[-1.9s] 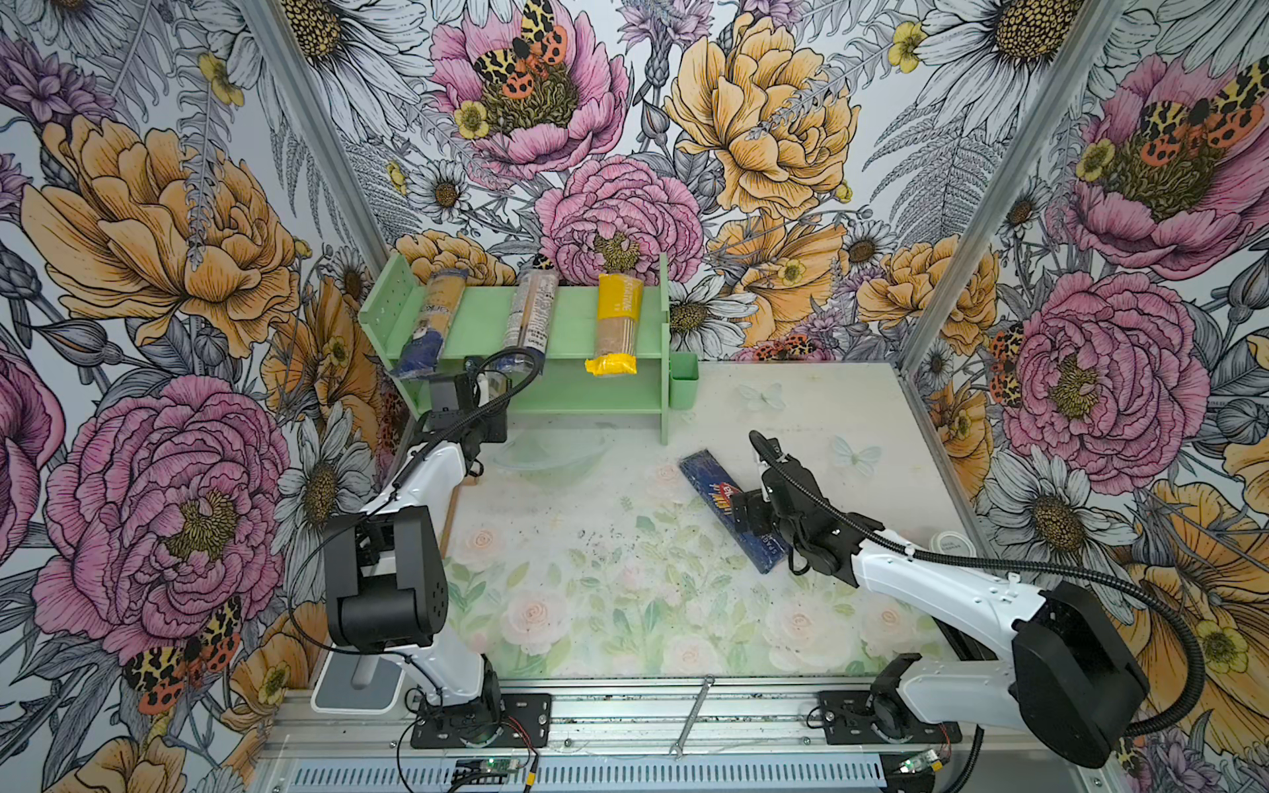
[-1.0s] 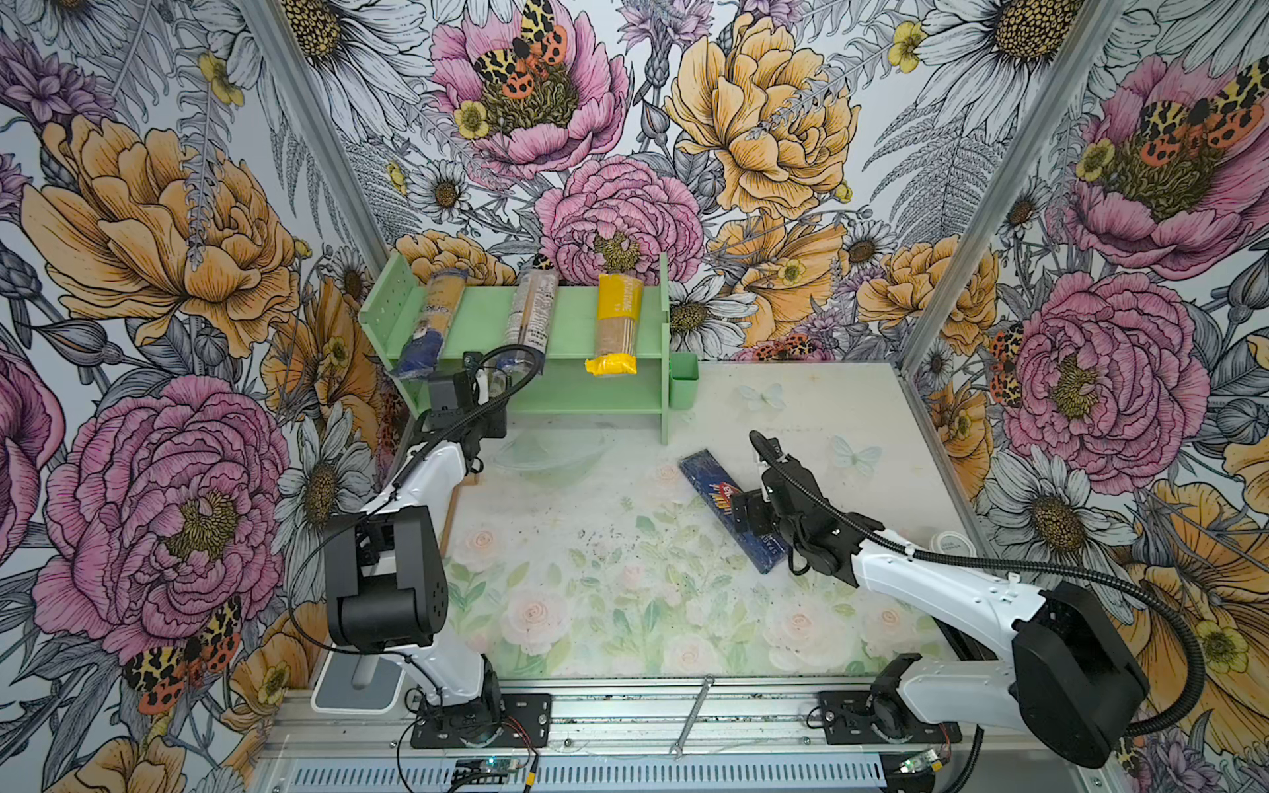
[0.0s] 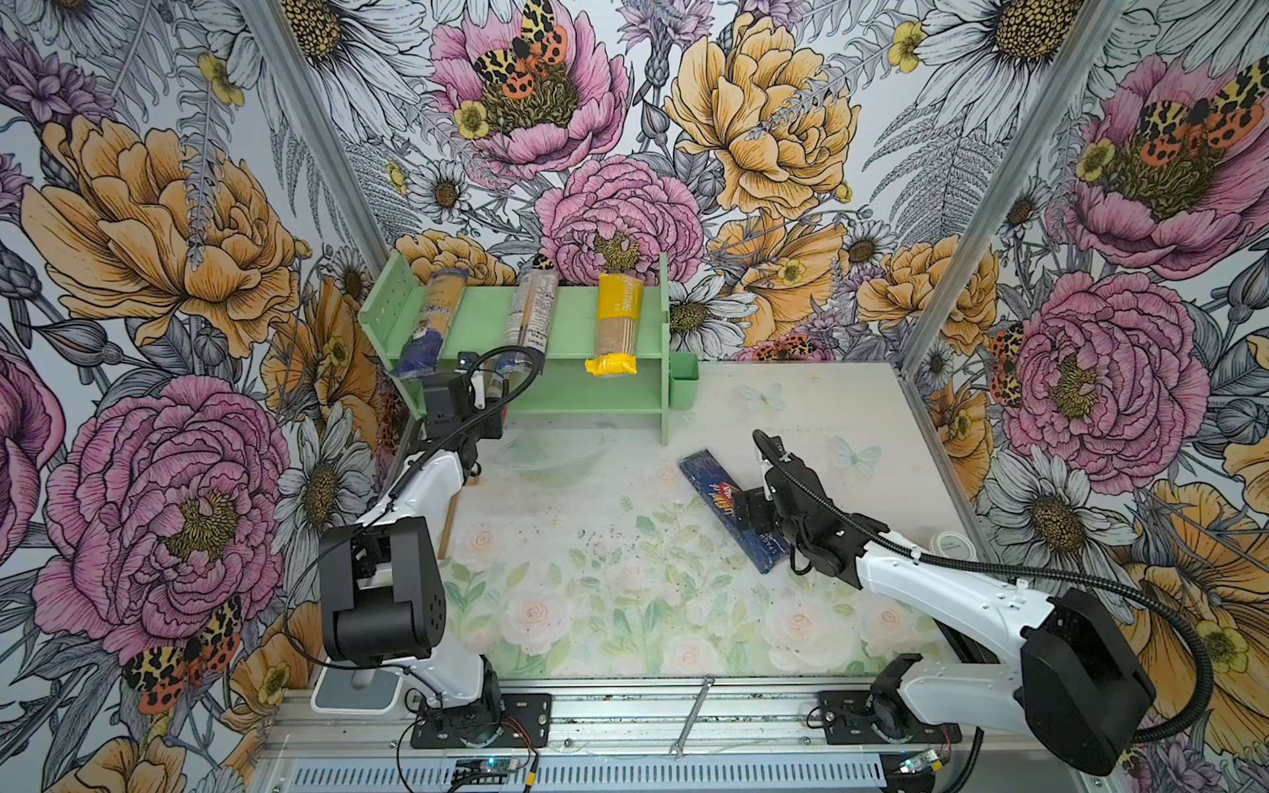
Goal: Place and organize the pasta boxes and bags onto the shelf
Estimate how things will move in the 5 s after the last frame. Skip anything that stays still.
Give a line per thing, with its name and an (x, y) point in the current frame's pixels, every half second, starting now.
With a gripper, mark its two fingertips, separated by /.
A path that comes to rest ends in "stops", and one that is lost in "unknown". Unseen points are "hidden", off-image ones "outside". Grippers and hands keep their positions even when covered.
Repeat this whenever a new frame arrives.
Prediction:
blue spaghetti bag: (734, 510) (734, 510) (734, 510) (734, 510) (734, 510) (718, 512) (686, 512) (670, 511) stops
robot's left gripper: (473, 402)/(496, 403) (470, 410)/(496, 411) (466, 417)/(492, 417) (469, 425)/(498, 423) (516, 449)/(545, 449) (534, 471)/(562, 471) (541, 487)/(572, 487) (567, 506)/(596, 510) (603, 520)/(632, 528) (629, 532)/(660, 545) (636, 543)/(671, 559)
robot's right gripper: (735, 495)/(785, 482) (733, 499)/(782, 485) (734, 505)/(783, 490) (750, 500)/(802, 490) (783, 506)/(836, 507) (759, 518)/(809, 514) (695, 533)/(741, 521) (702, 522)/(749, 513) (731, 506)/(779, 503) stops

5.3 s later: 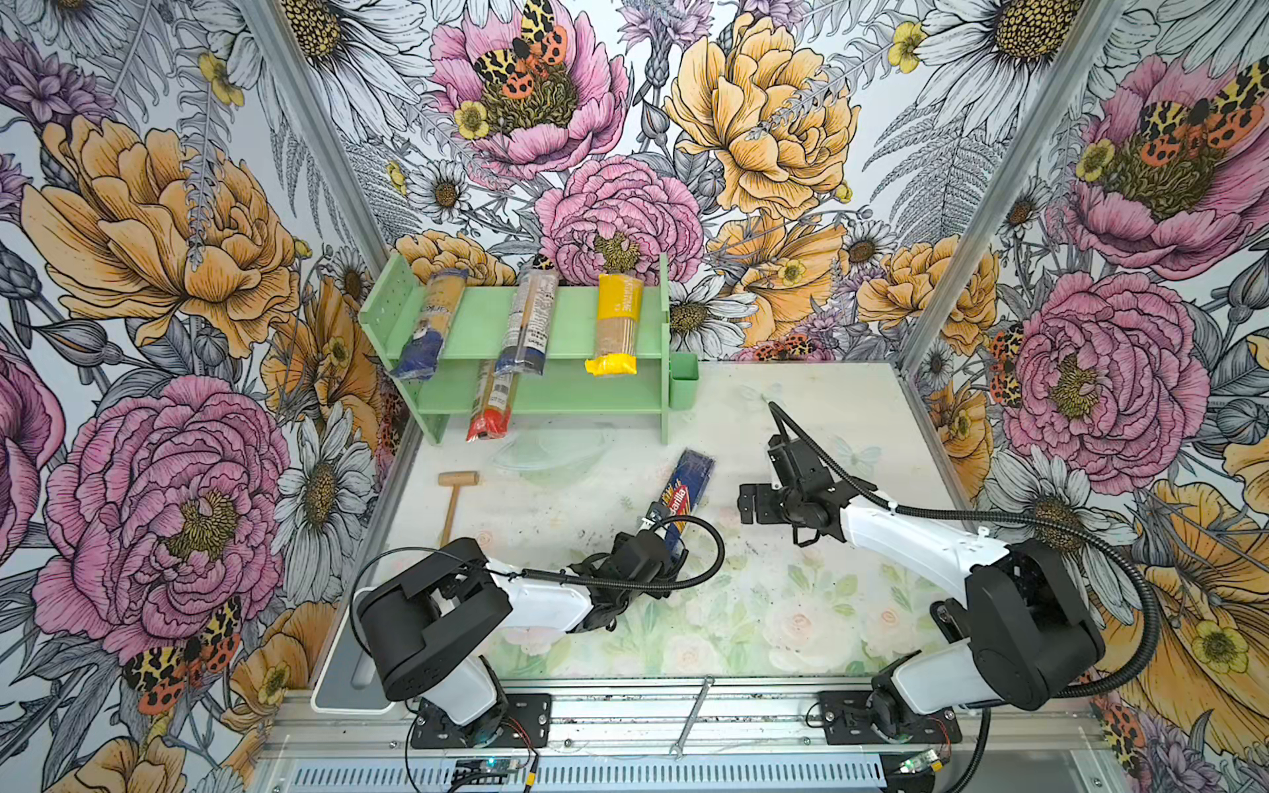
blue spaghetti bag: (674, 511) (676, 510) (678, 508) (678, 507) (679, 504) (676, 504) (653, 516) (635, 521) (615, 516) (600, 492) (579, 452)
robot's left gripper: (643, 543)/(678, 560) (651, 544)/(681, 559) (651, 540)/(686, 558) (653, 534)/(689, 552) (657, 532)/(688, 546) (668, 531)/(684, 537) (646, 545)/(663, 549) (620, 559)/(638, 562) (600, 554)/(619, 557) (585, 536)/(604, 538) (572, 497)/(592, 498)

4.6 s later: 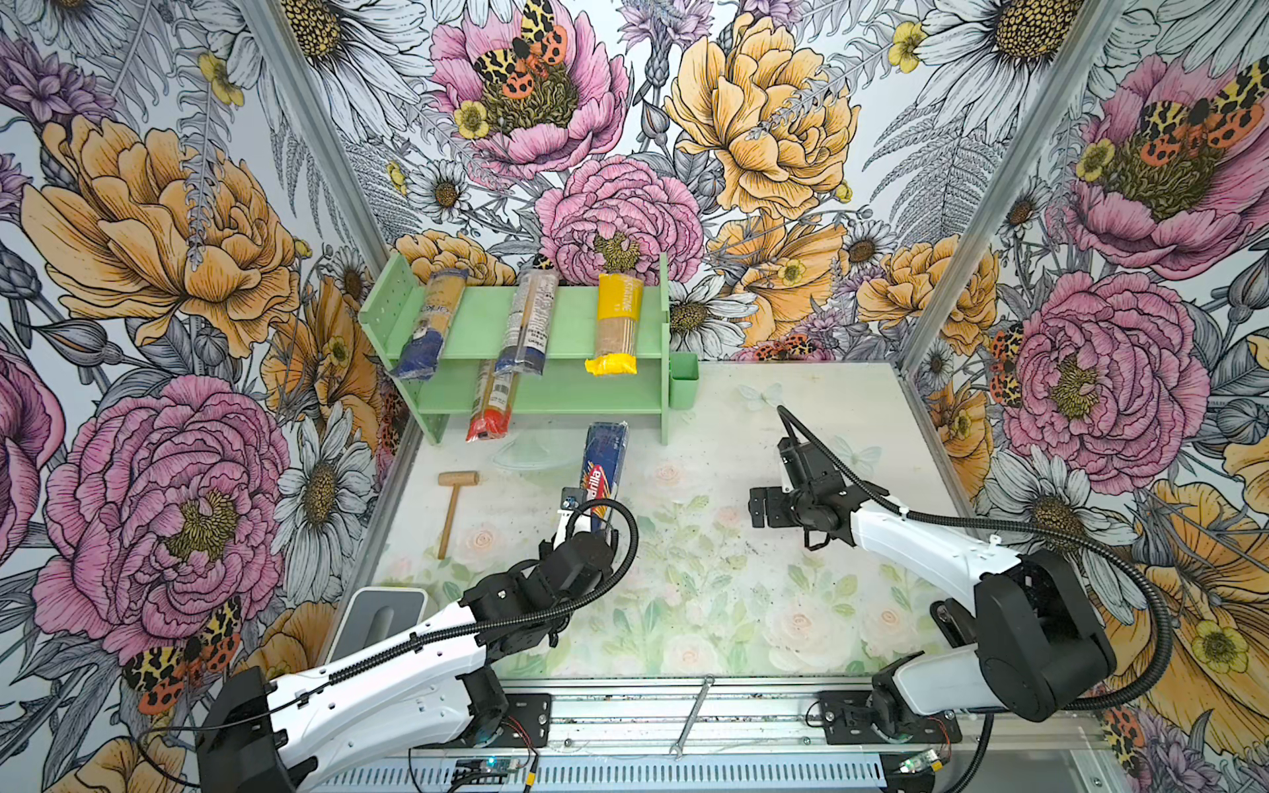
blue spaghetti bag: (597, 486) (575, 444) (576, 429) (576, 415) (575, 402) (575, 393) (577, 387) stops
robot's left gripper: (584, 531)/(603, 533) (568, 492)/(588, 492) (566, 478)/(585, 479) (565, 454)/(584, 454) (569, 438)/(587, 439) (570, 428)/(588, 428) (571, 419)/(588, 420) (572, 409)/(589, 410) stops

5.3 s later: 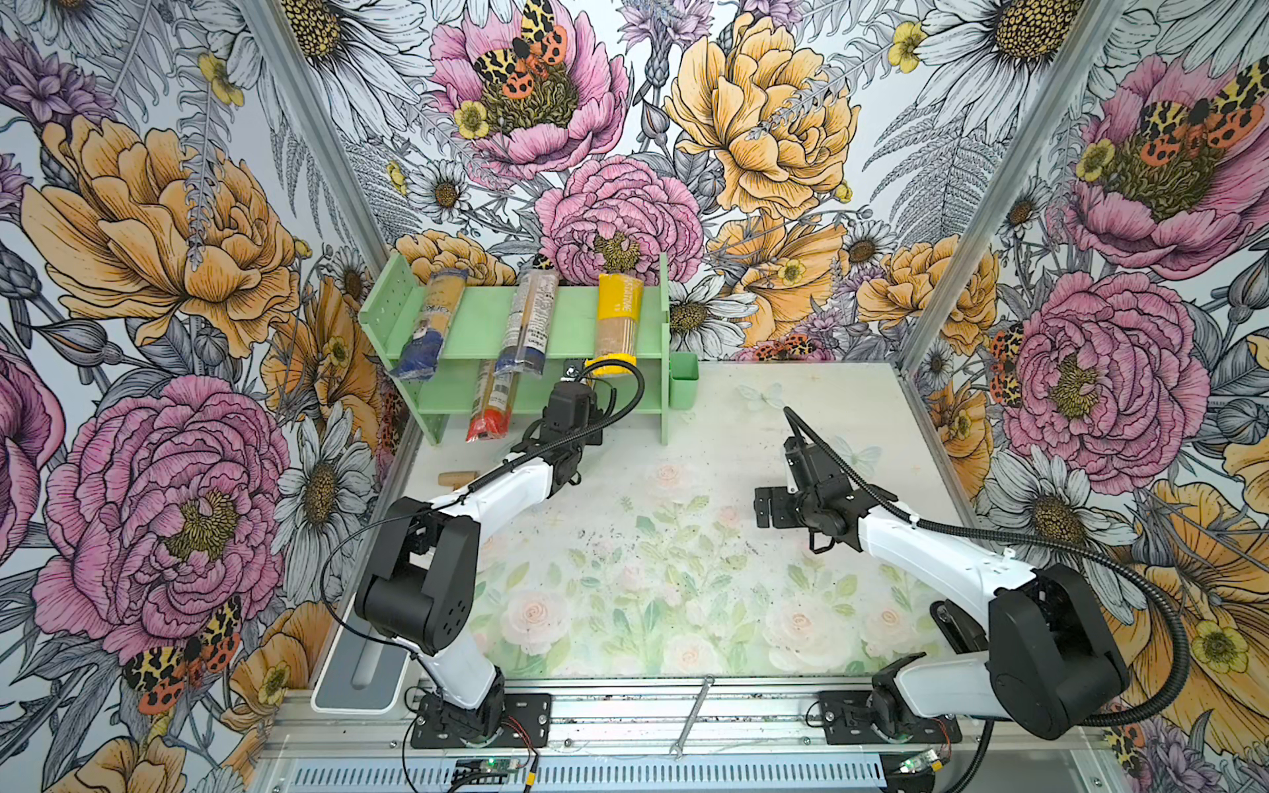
robot's left gripper: (572, 406)/(588, 407) (572, 409)/(589, 409) (572, 408)/(589, 409) (572, 408)/(589, 409) (572, 409)/(590, 410) (569, 411)/(590, 412) (567, 399)/(591, 399) (563, 392)/(592, 393) (562, 397)/(600, 400) (557, 409)/(599, 412) (544, 422)/(591, 425)

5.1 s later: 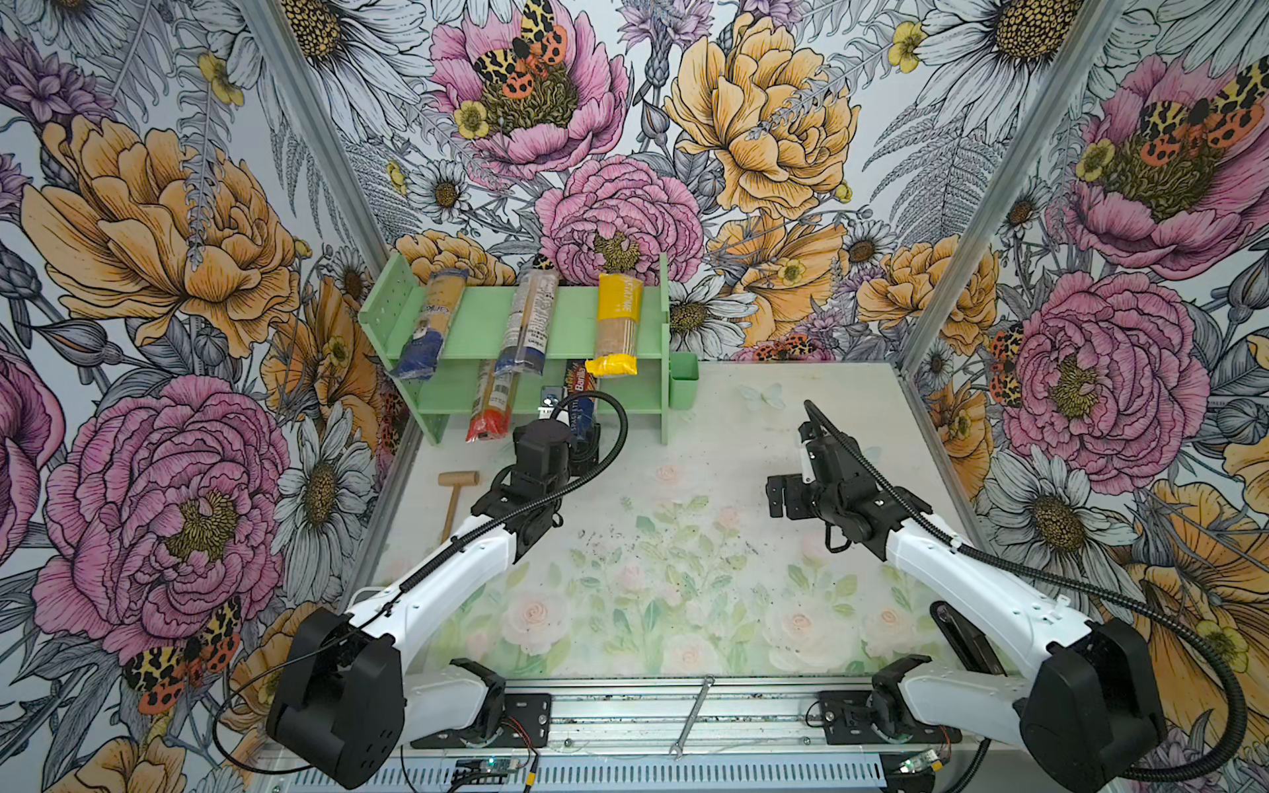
robot's left gripper: (541, 425)/(590, 428) (530, 434)/(582, 434) (525, 440)/(580, 441) (523, 441)/(577, 441) (509, 443)/(562, 441) (475, 450)/(528, 441) (459, 455)/(511, 444) (466, 453)/(516, 444) (466, 462)/(515, 454) (471, 457)/(519, 450) (480, 461)/(527, 457)
robot's right gripper: (769, 488)/(821, 483) (779, 467)/(832, 461) (783, 455)/(834, 442) (815, 450)/(867, 441) (818, 451)/(870, 445) (812, 459)/(862, 454) stops

